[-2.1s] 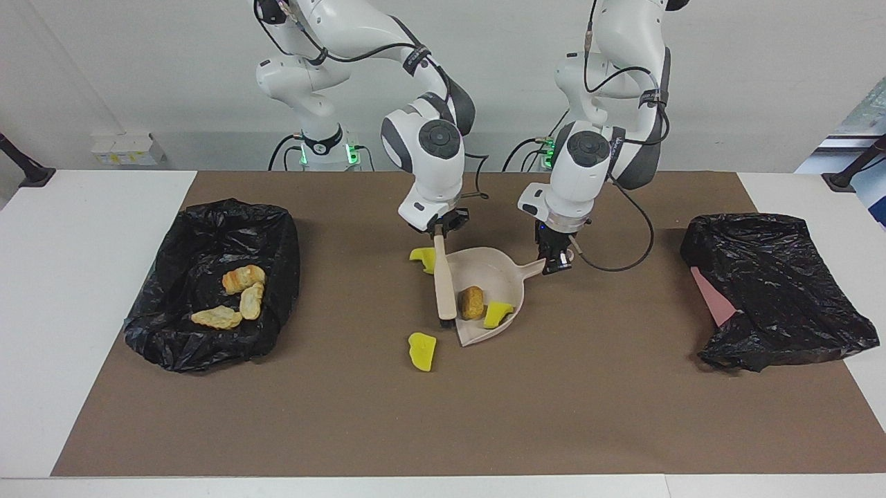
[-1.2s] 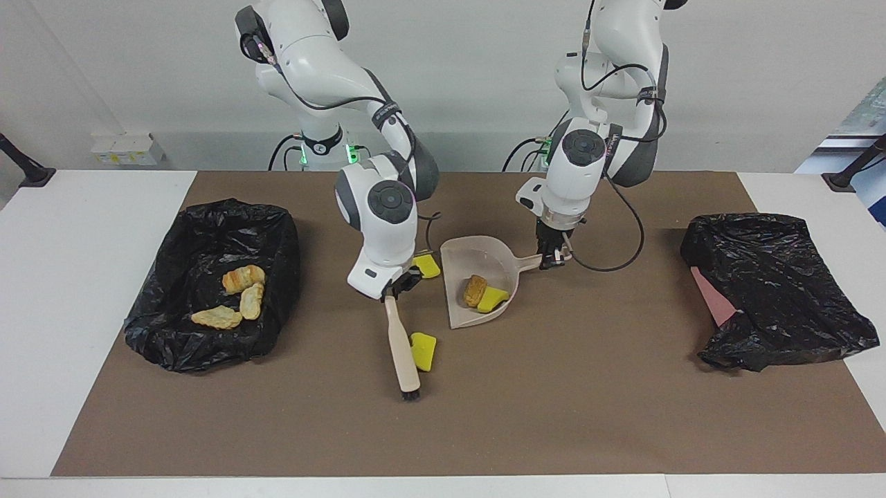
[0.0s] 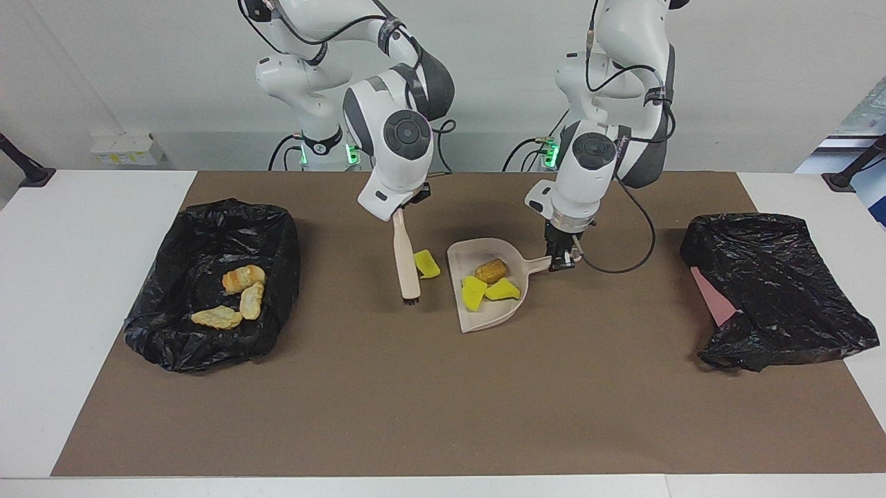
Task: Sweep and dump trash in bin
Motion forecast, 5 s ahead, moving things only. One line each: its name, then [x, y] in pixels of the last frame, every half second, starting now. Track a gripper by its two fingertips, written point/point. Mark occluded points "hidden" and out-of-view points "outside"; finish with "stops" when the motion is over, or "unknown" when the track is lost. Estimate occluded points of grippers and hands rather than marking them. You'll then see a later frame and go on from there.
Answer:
beige hand brush: [406, 257] [393, 255] [425, 244] [435, 223] [443, 209] [474, 185] [480, 189] [480, 192] [480, 194] [479, 190] [478, 185]
beige dustpan: [490, 282] [486, 278] [474, 265] [484, 275] [515, 290] [559, 289] [592, 280] [614, 274] [715, 255] [793, 245] [821, 248]
yellow sponge piece: [425, 264] [422, 263] [446, 259] [464, 256] [493, 267] [533, 264] [564, 253] [583, 247] [684, 231] [757, 223] [781, 229]
rounded yellow sponge piece: [472, 292] [468, 289] [457, 284] [470, 291] [505, 306] [550, 307] [584, 298] [606, 293] [716, 274] [791, 264] [815, 268]
yellow and green sponge piece: [503, 290] [496, 286] [484, 282] [496, 293] [532, 308] [577, 310] [611, 302] [632, 297] [741, 277] [820, 263] [848, 265]
brown bread roll: [491, 271] [486, 268] [473, 256] [492, 265] [526, 279] [568, 278] [599, 268] [619, 262] [720, 243] [800, 231] [826, 235]
robot's left gripper: [548, 259]/[552, 269] [529, 246]/[532, 257] [529, 244]/[531, 254] [540, 254]/[544, 264] [579, 270]/[584, 281] [623, 267]/[629, 278] [685, 250]/[693, 262] [753, 237]/[762, 249] [811, 220]/[820, 231] [877, 211]/outside outside
robot's right gripper: [389, 207]/[400, 206] [377, 213]/[386, 213] [417, 200]/[426, 199] [424, 180]/[433, 179] [433, 166]/[443, 166] [469, 147]/[478, 147] [474, 160]/[483, 160] [473, 162]/[481, 161] [467, 163]/[484, 162] [474, 162]/[499, 161] [435, 154]/[472, 153]

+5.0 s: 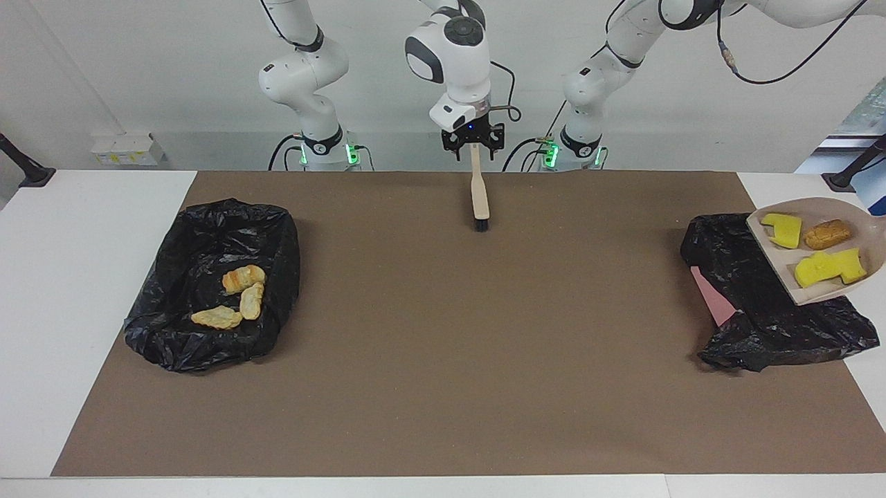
beige dustpan: [822, 248] [832, 242] [828, 239] [778, 257] [710, 287] [649, 303] [589, 318] [548, 325] [512, 329] stops
yellow sponge piece: [782, 230] [772, 240] [755, 256] stops
rounded yellow sponge piece: [815, 268] [804, 285] [785, 307] stops
yellow and green sponge piece: [849, 266] [831, 273] [807, 290] [814, 299] stops
brown bread roll: [826, 235] [805, 254] [773, 281] stops
robot's left gripper: outside outside outside [838, 198]/[853, 209] [736, 215]/[753, 222] [644, 226]/[660, 228] [576, 249]/[590, 250] [509, 273]/[522, 274] [514, 272]/[549, 272] [583, 278]/[623, 274] [648, 242]/[693, 241]
robot's right gripper: [433, 154]/[471, 153] [370, 167]/[413, 165] [317, 173]/[364, 172] [305, 181]/[353, 186] [296, 182]/[344, 189] [285, 184]/[332, 192] [278, 182]/[324, 191] [265, 176]/[312, 185] [265, 174]/[312, 183] [252, 176]/[298, 186] [252, 176]/[298, 186]

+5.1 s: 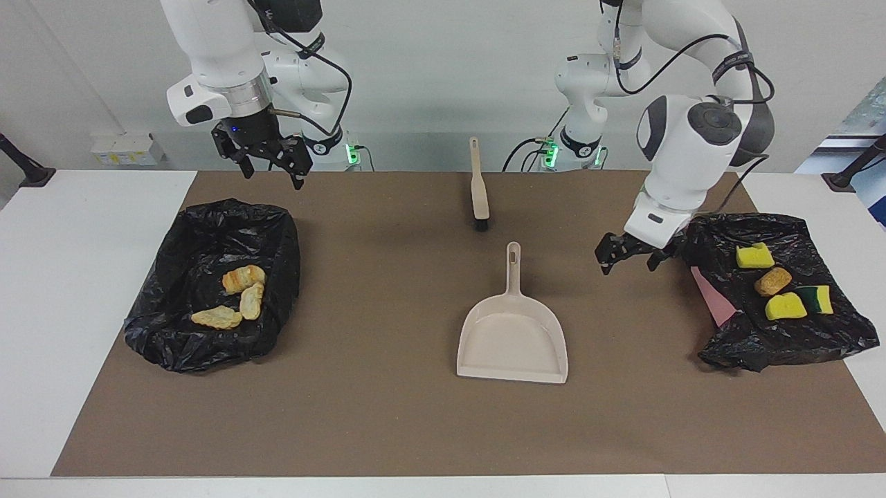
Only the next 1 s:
robot's left gripper: [657, 234]/[703, 233] [678, 195]/[725, 196] [679, 197]/[727, 199]

